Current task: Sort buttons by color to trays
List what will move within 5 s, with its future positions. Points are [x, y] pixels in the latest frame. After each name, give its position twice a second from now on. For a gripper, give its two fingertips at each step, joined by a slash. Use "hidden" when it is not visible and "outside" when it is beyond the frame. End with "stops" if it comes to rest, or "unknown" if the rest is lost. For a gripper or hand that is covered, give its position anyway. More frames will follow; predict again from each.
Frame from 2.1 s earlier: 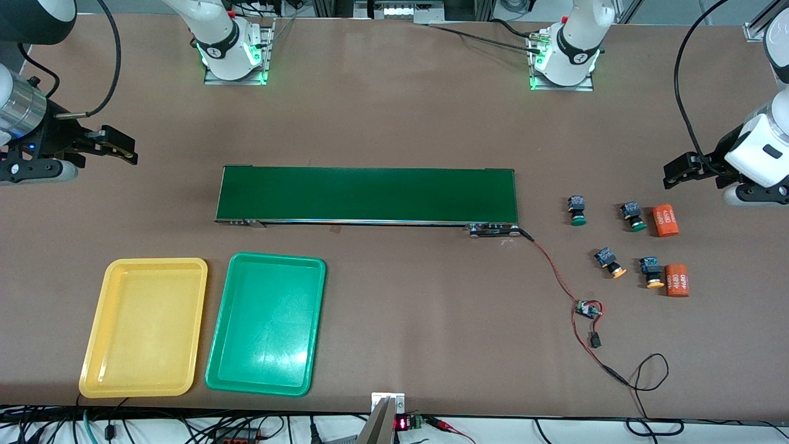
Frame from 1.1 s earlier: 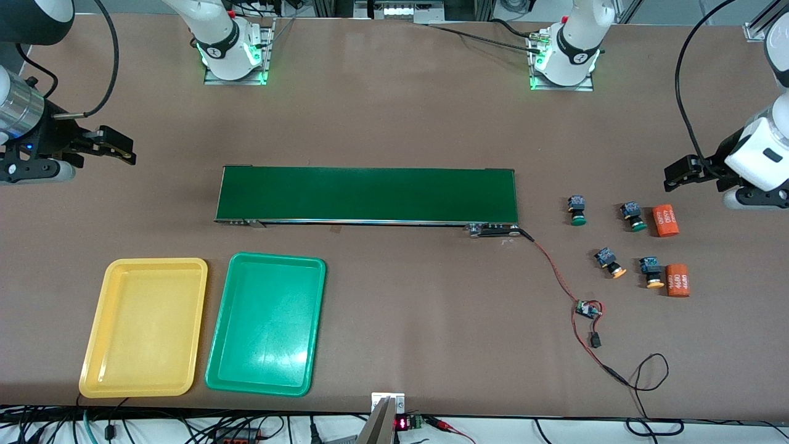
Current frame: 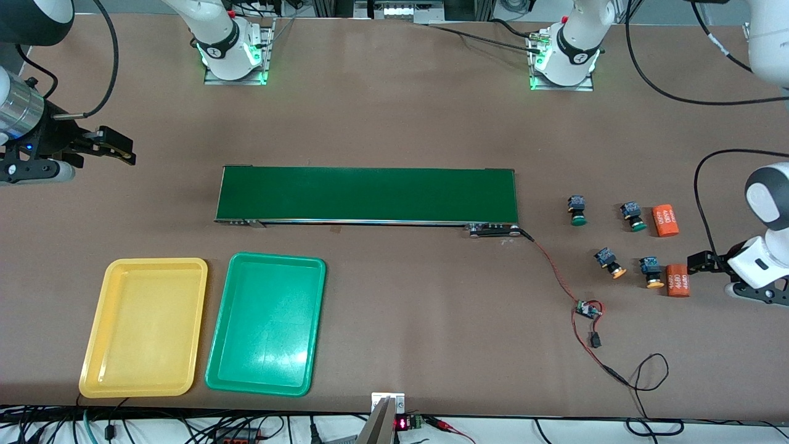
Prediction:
orange cylinder: [677, 280] [677, 280] [672, 273] [661, 261] [583, 233] [535, 217] [503, 205] [483, 197] [478, 193] [473, 189] [467, 187]
robot's left gripper: [690, 272]/[730, 280] [674, 279]/[710, 287] [677, 279]/[695, 283] [663, 257]/[682, 263] [571, 221]/[589, 226] [513, 195]/[526, 209] [492, 192]/[497, 209] [490, 191]/[492, 211] [511, 192]/[521, 226] [574, 223]/[608, 241] [591, 253]/[627, 248]

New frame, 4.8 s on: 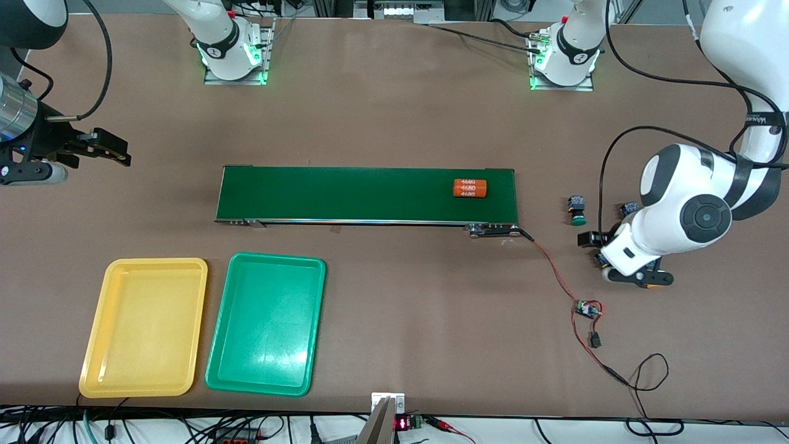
orange cylinder: [470, 187] [463, 187] [456, 187] [448, 187] [440, 187] [432, 188] [424, 188] [417, 189] [408, 189] [401, 189] [393, 189]
yellow push button: [609, 263] [609, 263] [609, 263] [605, 264] [556, 234] [522, 217] [498, 207] [477, 200] [469, 200] [461, 199] [454, 199]
robot's left gripper: [583, 243]/[621, 246] [618, 264]/[651, 253] [599, 271]/[624, 259] [597, 268]/[608, 263] [553, 236]/[567, 233] [500, 204]/[515, 205] [475, 199]/[495, 200] [533, 224]/[570, 221] [614, 254]/[653, 252] [646, 267]/[681, 269] [637, 269]/[665, 271]

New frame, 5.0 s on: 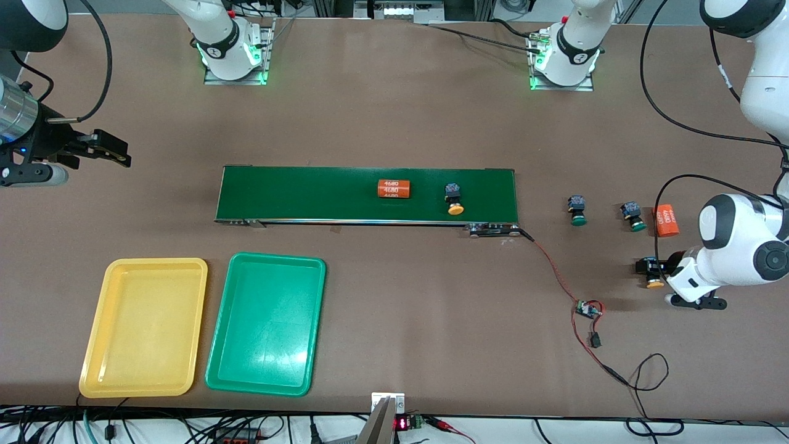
orange cylinder: [393, 189] [386, 189] [378, 189] [372, 189] [365, 189] [358, 188] [350, 188] [343, 187] [336, 187] [329, 187] [323, 187]
yellow push button: [454, 199] [446, 199] [439, 199] [431, 199] [424, 199] [417, 199] [410, 199] [403, 199] [396, 199] [389, 199] [382, 199]
yellow push button: [651, 273] [639, 264] [598, 245] [525, 216] [477, 197] [473, 198] [469, 198] [462, 199] [456, 199] [448, 199] [441, 199]
robot's left gripper: [637, 269]/[665, 271] [639, 266]/[653, 267] [589, 237]/[604, 241] [505, 204]/[521, 206] [473, 190]/[488, 192] [481, 202]/[514, 203] [545, 223]/[582, 218] [639, 233]/[675, 229] [663, 224]/[697, 224] [656, 223]/[680, 224] [653, 220]/[669, 220]
robot's right gripper: [80, 164]/[127, 163] [80, 165]/[127, 163] [80, 165]/[127, 163] [80, 165]/[127, 163] [80, 165]/[127, 163] [80, 165]/[127, 163] [81, 165]/[128, 163] [82, 165]/[129, 163] [84, 165]/[131, 163] [112, 170]/[156, 167] [221, 169]/[263, 169]

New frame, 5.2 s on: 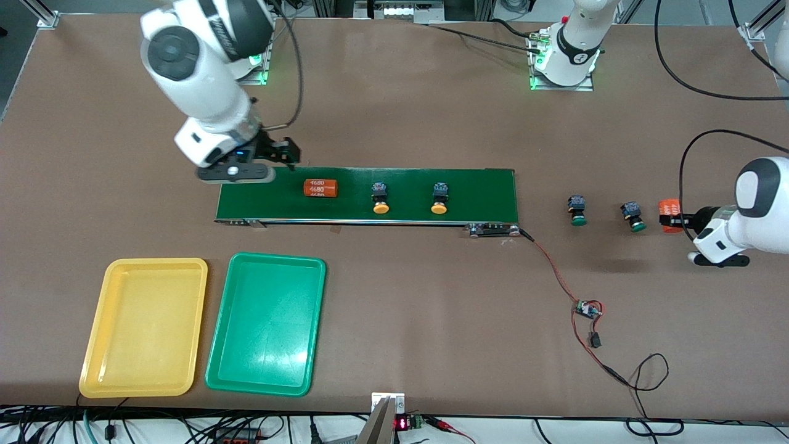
orange cylinder: [320, 187] [314, 187] [306, 187] [298, 187] [291, 187] [284, 186] [276, 186] [269, 186] [262, 186] [254, 186] [247, 186]
yellow push button: [380, 199] [372, 199] [365, 199] [357, 199] [351, 199] [344, 199] [324, 210] [224, 237] [170, 262] [133, 286] [138, 297]
yellow push button: [439, 199] [432, 199] [425, 199] [417, 198] [410, 198] [402, 197] [395, 197] [388, 197] [381, 197] [373, 197] [365, 197]
orange cylinder: [671, 216] [639, 222] [572, 211] [525, 202] [500, 197] [476, 192] [469, 188] [462, 191] [456, 190] [447, 190] [440, 190]
robot's left gripper: [661, 219]/[679, 219] [633, 219]/[650, 228] [568, 203]/[576, 220] [511, 193]/[513, 212] [490, 185]/[489, 204] [503, 185]/[504, 219] [550, 198]/[574, 227] [575, 203]/[610, 214] [566, 196]/[598, 203] [562, 204]/[583, 208] [574, 208]/[588, 211]
robot's right gripper: [249, 168]/[290, 168] [303, 169]/[341, 168] [336, 179]/[371, 180] [337, 184]/[371, 186] [334, 195]/[367, 197] [330, 208]/[351, 209] [314, 222]/[329, 223] [218, 247]/[236, 247] [142, 270]/[159, 267] [123, 299]/[140, 295] [130, 310]/[146, 306]

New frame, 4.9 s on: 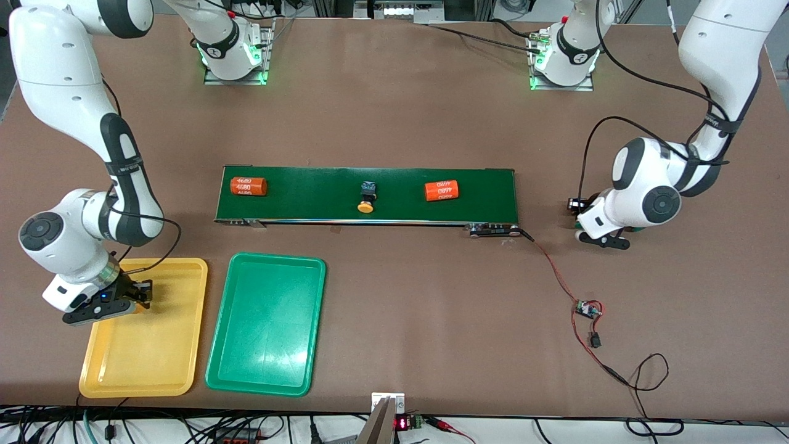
orange cylinder: [248, 186] [240, 185] [234, 185] [227, 183] [220, 181] [210, 182] stops
yellow push button: [366, 197] [359, 197] [353, 197] [345, 196] [338, 196] [330, 196] [323, 196] [317, 196] [310, 196] [302, 197] [289, 204]
orange cylinder: [441, 190] [433, 190] [427, 190] [420, 190] [413, 190] [406, 190] [397, 190] [391, 190] [384, 190] [379, 190] [372, 190]
green push button: [578, 215] [565, 205] [506, 195] [484, 192] [478, 192] [471, 191] [464, 191] [456, 191] [451, 191] [444, 191] [438, 191]
green push button: [634, 217] [634, 217] [634, 217] [634, 217] [634, 217] [634, 217] [634, 217] [633, 217] [630, 216] [614, 213] [561, 205]
robot's left gripper: [571, 208]/[584, 210] [557, 199]/[572, 203] [491, 188]/[506, 191] [476, 186]/[494, 189] [491, 202]/[525, 205] [564, 227]/[599, 223] [629, 228]/[663, 223] [614, 209]/[644, 205] [617, 214]/[632, 212] [604, 206]/[618, 205] [523, 192]/[537, 193]
robot's right gripper: [129, 309]/[146, 305] [111, 311]/[148, 303] [121, 270]/[159, 264] [143, 221]/[182, 216] [192, 171]/[230, 171] [231, 160]/[267, 164] [251, 165]/[286, 171] [274, 174]/[308, 175] [282, 185]/[315, 186] [284, 190]/[316, 190] [288, 196]/[301, 196]

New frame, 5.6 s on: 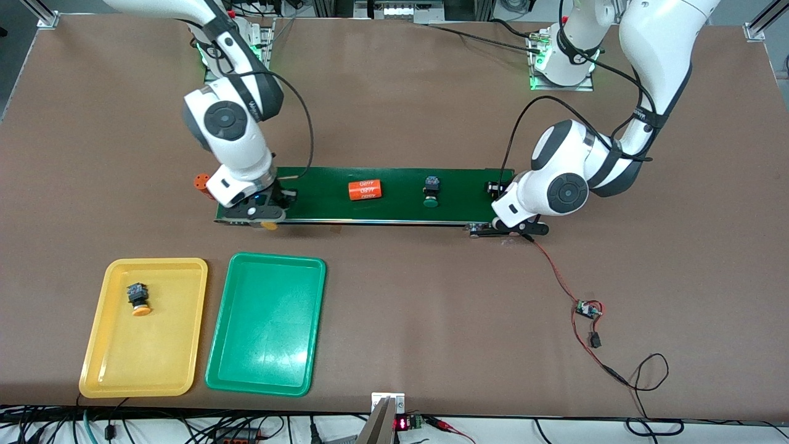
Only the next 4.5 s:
yellow push button: [272, 212] [202, 238] [164, 277] [158, 291] [168, 298] stops
orange cylinder: [365, 190] [358, 190] [352, 190] [345, 189] [338, 189] [333, 189] [326, 189] [320, 189] [313, 189] [307, 189]
green push button: [432, 191] [425, 191] [419, 191] [412, 191] [405, 191] [399, 191] [393, 191] [386, 191] [379, 191] [374, 191]
green push button: [496, 196] [493, 196] [488, 196] [481, 196] [475, 196] [468, 196] [462, 196] [456, 196] [448, 196] [443, 196]
robot's left gripper: [491, 188]/[514, 191] [527, 208]/[564, 208] [589, 191]/[631, 195] [638, 166]/[686, 167] [648, 155]/[699, 157] [656, 157]/[708, 158] stops
robot's right gripper: [265, 213]/[280, 214] [192, 246]/[209, 244] [154, 281]/[171, 277] [150, 293]/[166, 289] [141, 300]/[175, 292] [135, 282]/[177, 275] [174, 226]/[215, 223] [239, 173]/[277, 176] [288, 153]/[324, 159] [305, 158]/[340, 163]

